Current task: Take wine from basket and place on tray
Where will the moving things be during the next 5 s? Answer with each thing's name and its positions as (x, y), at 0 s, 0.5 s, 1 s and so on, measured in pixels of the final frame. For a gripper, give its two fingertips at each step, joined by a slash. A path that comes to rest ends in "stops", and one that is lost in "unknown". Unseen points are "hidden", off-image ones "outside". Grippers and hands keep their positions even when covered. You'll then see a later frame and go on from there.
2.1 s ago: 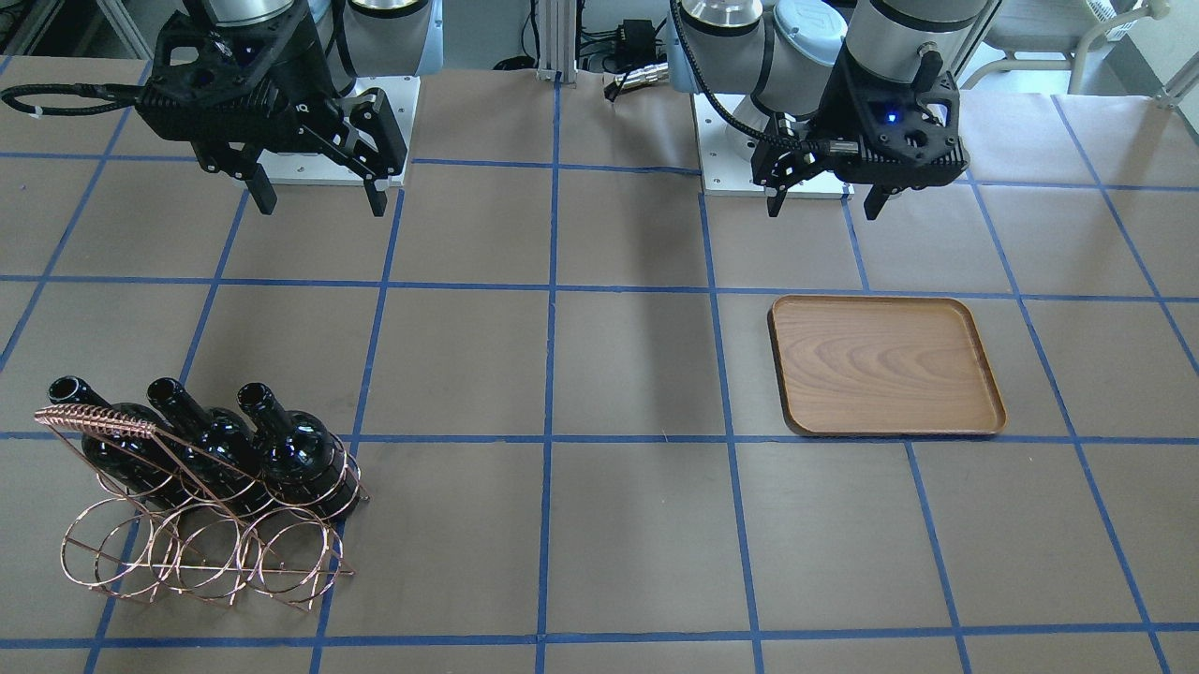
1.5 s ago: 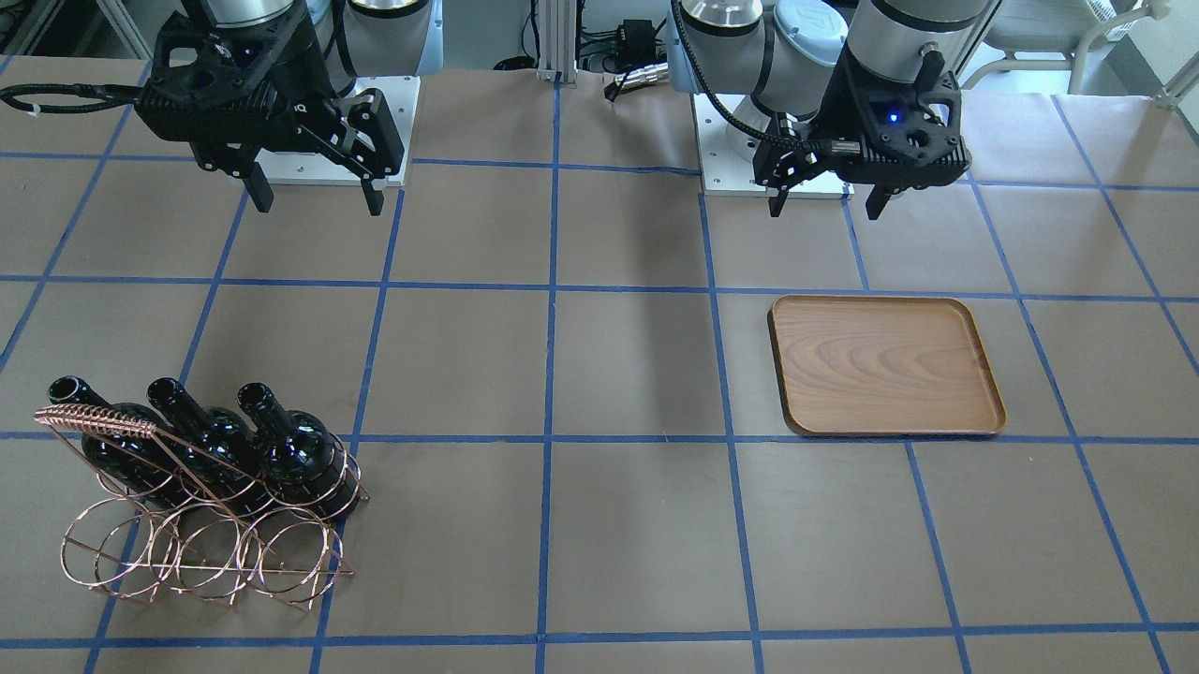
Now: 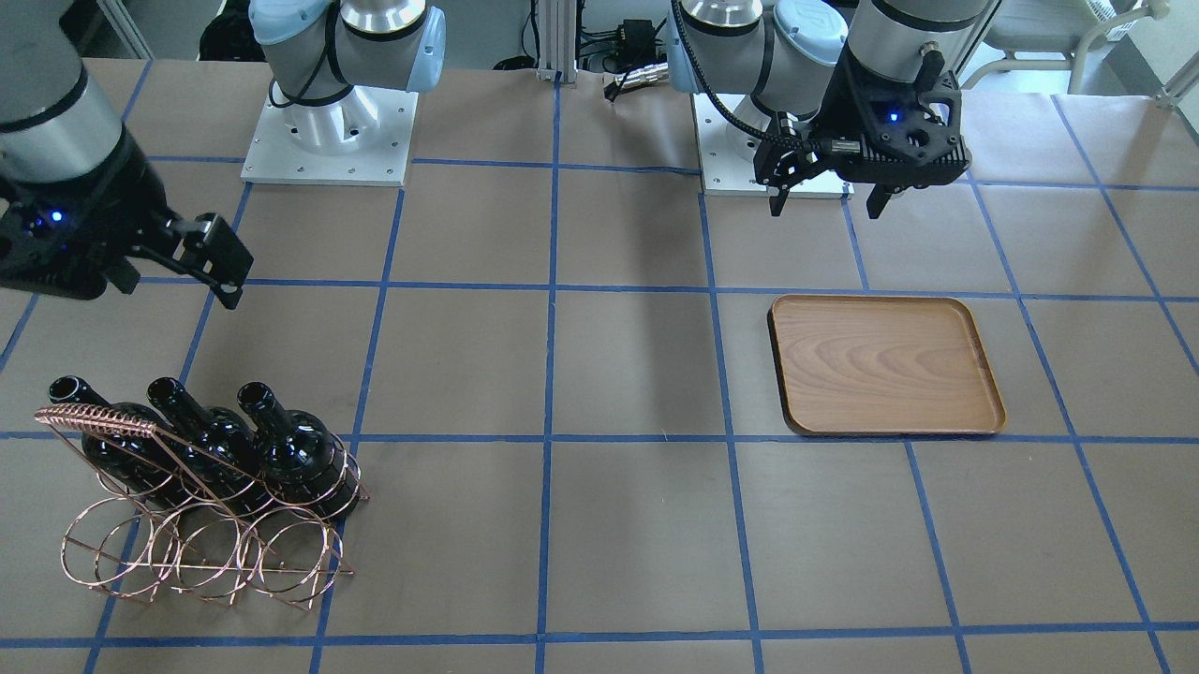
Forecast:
dark wine bottle: (219, 449) (219, 449) (219, 449) (197, 422) (267, 354) (360, 305) (499, 336) (638, 368) (646, 348) (652, 319) (661, 293)
robot's left gripper: (866, 214)/(778, 212) (869, 215)/(780, 212) (872, 215)/(782, 212) (877, 215)/(788, 212) (894, 213)/(805, 211) (911, 214)/(822, 213) (925, 214)/(837, 213) (939, 214)/(851, 214) (970, 214)/(884, 216) stops
robot's right gripper: (236, 300)/(141, 285) (224, 393)/(140, 381) (213, 408)/(163, 401) (167, 376)/(131, 371) (178, 245)/(140, 240) (360, 244)/(328, 238) (546, 299)/(518, 291) (661, 314)/(635, 305) (675, 307)/(649, 298) (673, 267)/(648, 259) (688, 237)/(663, 228)

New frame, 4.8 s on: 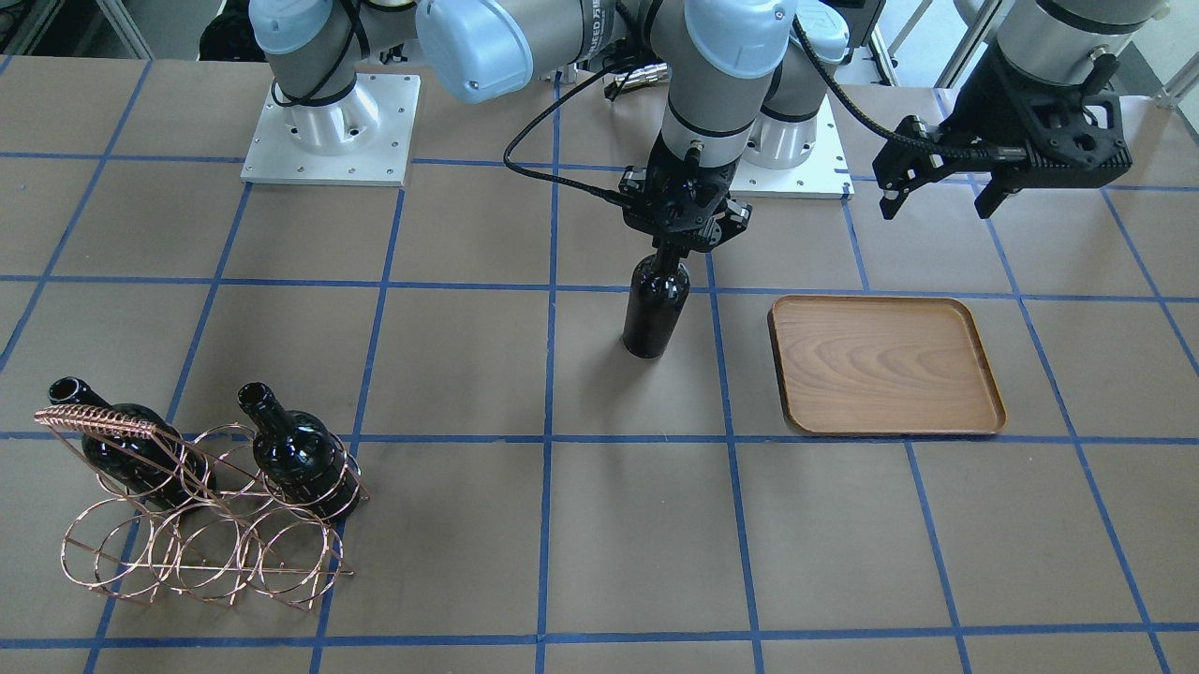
dark wine bottle: (656, 300) (668, 285) stops
robot's left gripper: (975, 213)/(888, 214) (972, 215)/(885, 214) (973, 216)/(886, 214) (972, 216)/(885, 214) (967, 214)/(880, 212) (905, 210)/(818, 207) (756, 207)/(674, 195) (716, 215)/(641, 199) (726, 223)/(654, 210) (721, 229)/(655, 217) (711, 233)/(659, 223)
robot's right gripper: (681, 251)/(656, 242) (697, 227)/(672, 218) (701, 223)/(676, 214) (715, 225)/(661, 205) (685, 223)/(609, 198) (529, 196)/(436, 185) (398, 176)/(294, 173) (384, 180)/(278, 179) stops

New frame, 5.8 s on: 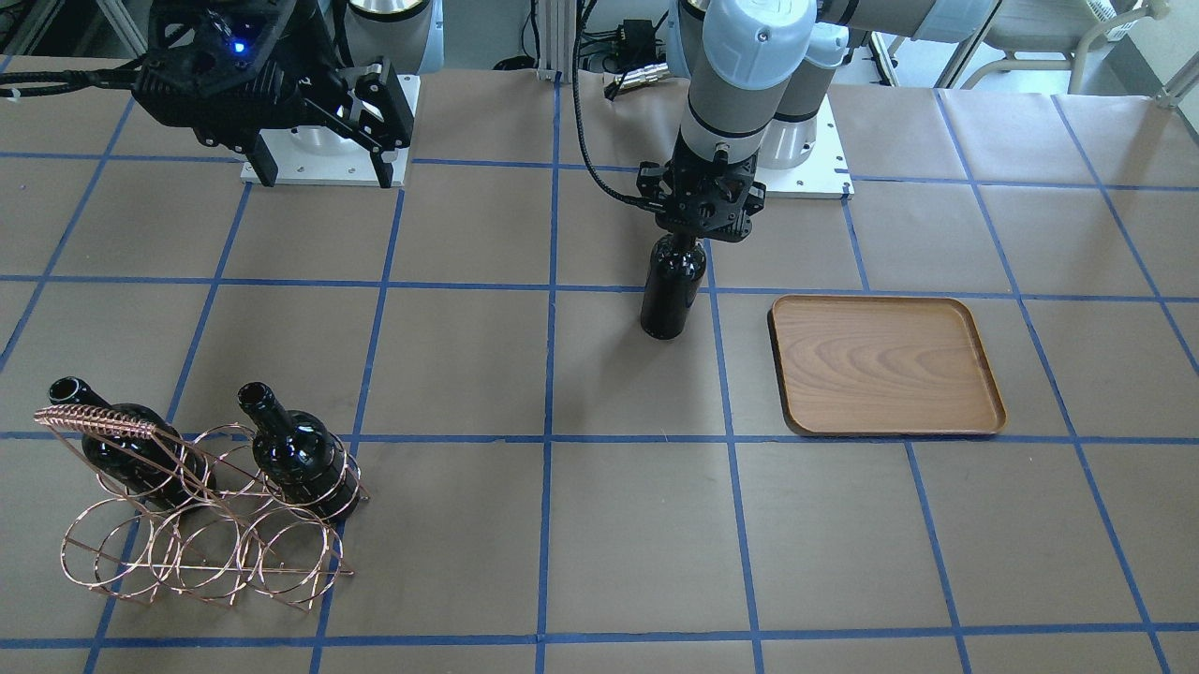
dark wine bottle: (674, 281) (738, 304) (805, 320) (881, 321) (929, 323) (922, 326) stops
robot's left gripper: (699, 231)/(673, 226) (726, 235)/(699, 231) (874, 265)/(845, 259) (977, 269)/(950, 261) (989, 274)/(962, 266) (981, 282)/(955, 273) (979, 286)/(952, 276) (998, 280)/(939, 261) (1010, 239)/(931, 228) (919, 218)/(835, 213) (861, 199)/(775, 192)

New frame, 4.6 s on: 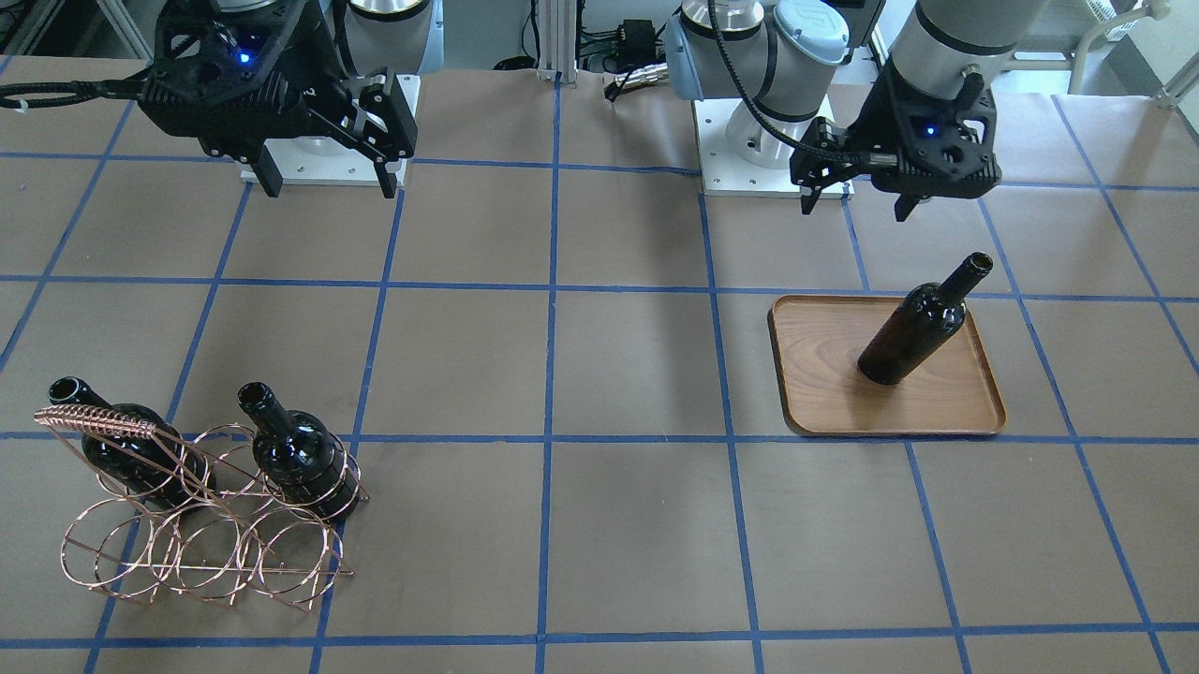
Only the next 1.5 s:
robot's left gripper: (894, 215)/(809, 209) (853, 190)/(766, 183) (841, 174)/(754, 165) (838, 173)/(752, 162)

